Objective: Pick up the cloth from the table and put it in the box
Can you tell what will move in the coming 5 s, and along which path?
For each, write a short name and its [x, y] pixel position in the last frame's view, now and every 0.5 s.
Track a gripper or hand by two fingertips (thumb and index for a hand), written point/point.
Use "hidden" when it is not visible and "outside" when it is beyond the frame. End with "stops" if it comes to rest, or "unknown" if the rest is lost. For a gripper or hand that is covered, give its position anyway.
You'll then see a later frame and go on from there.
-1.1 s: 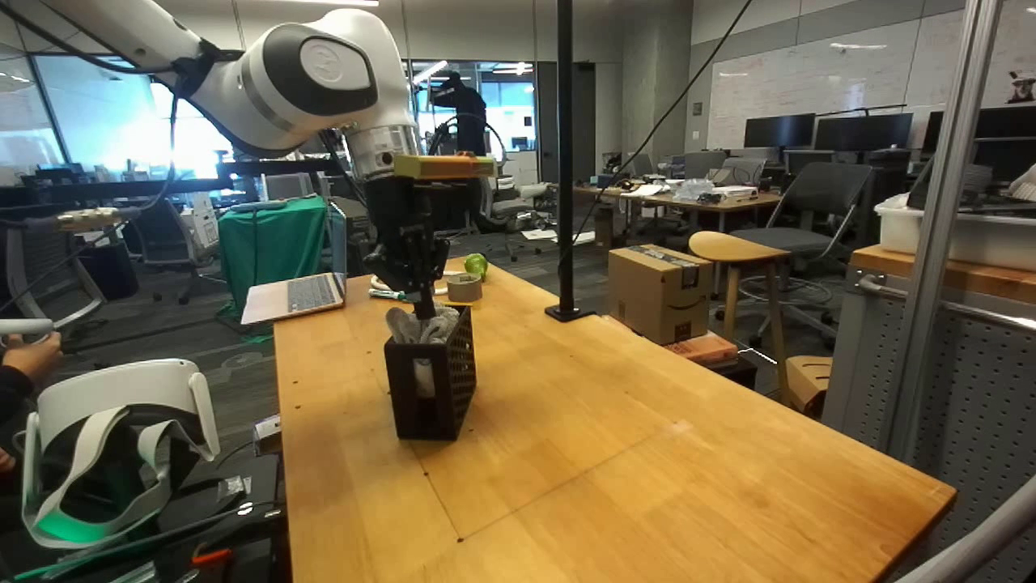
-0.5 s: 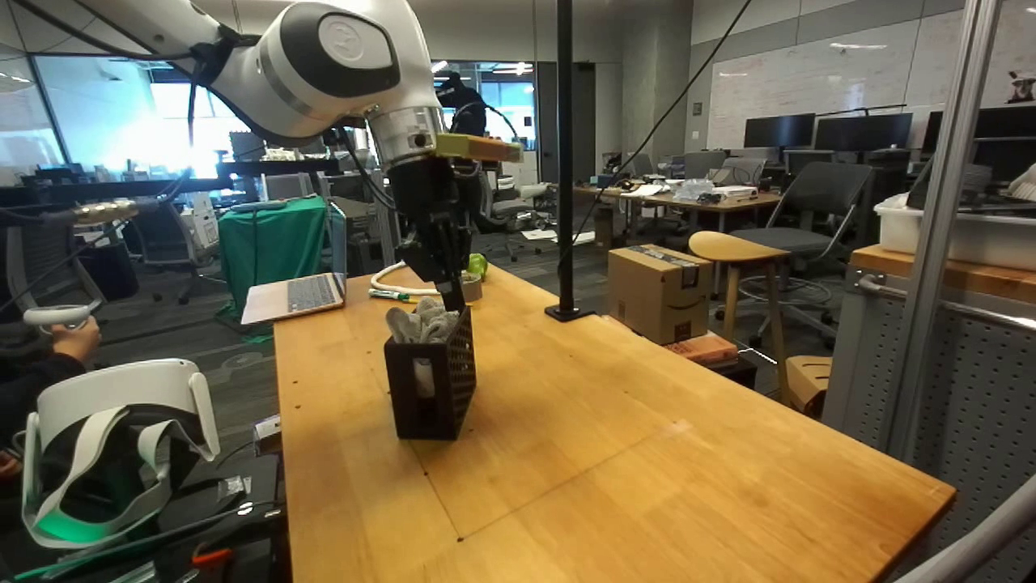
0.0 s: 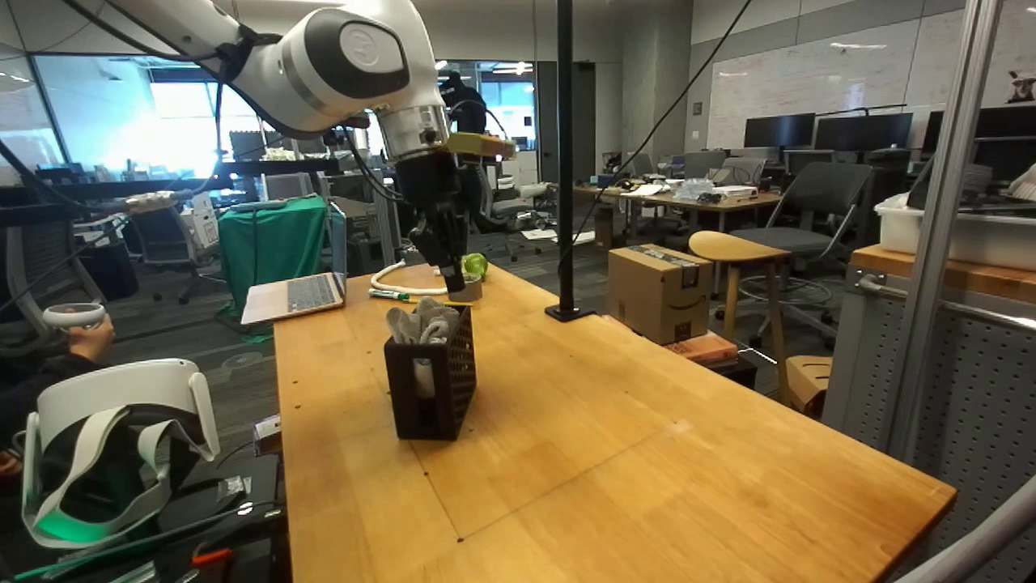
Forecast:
black perforated box: [431, 372] [431, 372] [431, 372] [431, 372] [436, 376] [450, 383] [458, 388] stops
grey cloth: [424, 345] [424, 345] [425, 346] [425, 348] [430, 359] [445, 376] [454, 383] stops
white VR controller: [76, 321] [53, 319] [38, 334] [23, 351] [36, 374] hidden hidden [2, 337] [3, 354] [19, 377] [48, 383]
operator's hand: [79, 327]/[105, 321] [60, 326]/[84, 318] [44, 341]/[69, 332] [29, 357]/[55, 348] [37, 379]/[63, 371] outside outside [10, 345]/[27, 337] [11, 362]/[30, 352] [19, 389]/[40, 381] [44, 384]/[63, 384]
gripper: [459, 291]/[458, 292] [455, 296]/[453, 297] [447, 300]/[446, 301] [435, 314]/[433, 315] [443, 338]/[442, 339] [465, 376]/[464, 378] [477, 377]/[476, 379] [475, 341]/[474, 343] [454, 330]/[452, 332] [460, 339]/[459, 341] [480, 353]/[479, 355]

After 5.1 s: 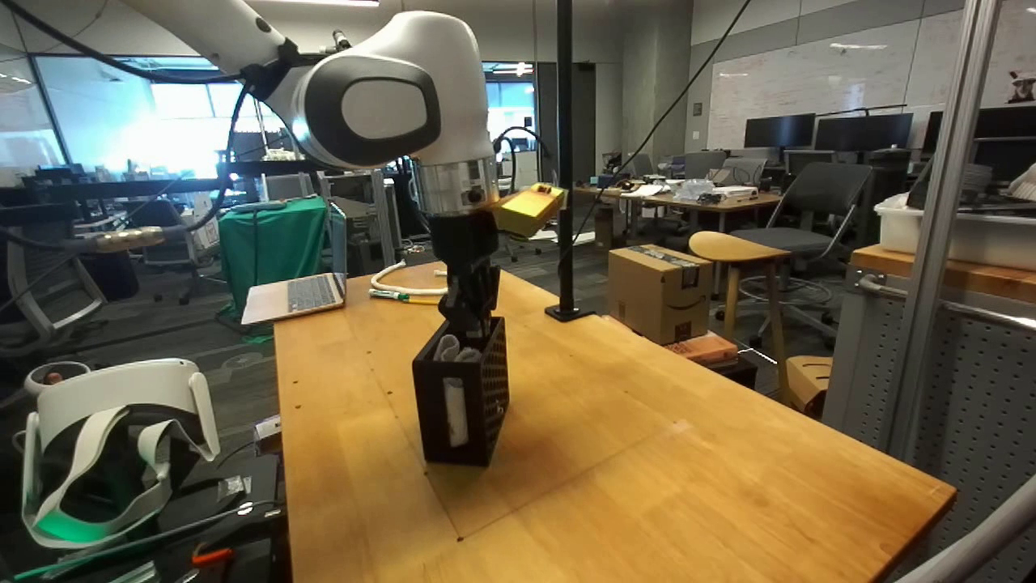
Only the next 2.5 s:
black perforated box: [461, 390] [463, 387] [466, 388] [470, 388] [477, 391] [483, 394]
grey cloth: [458, 384] [460, 385] [462, 390] [465, 395] [473, 398] [479, 397]
white VR controller: [57, 382] [29, 402] hidden hidden [5, 376] hidden
operator's hand: [52, 377]/[71, 381] [26, 396]/[44, 400] outside outside [13, 382]/[31, 374] [7, 351]/[23, 342]
gripper: [483, 352]/[482, 354] [477, 368]/[476, 370] [482, 382]/[481, 384] [486, 389]/[485, 391] [494, 390]/[492, 392] [508, 376]/[507, 378]

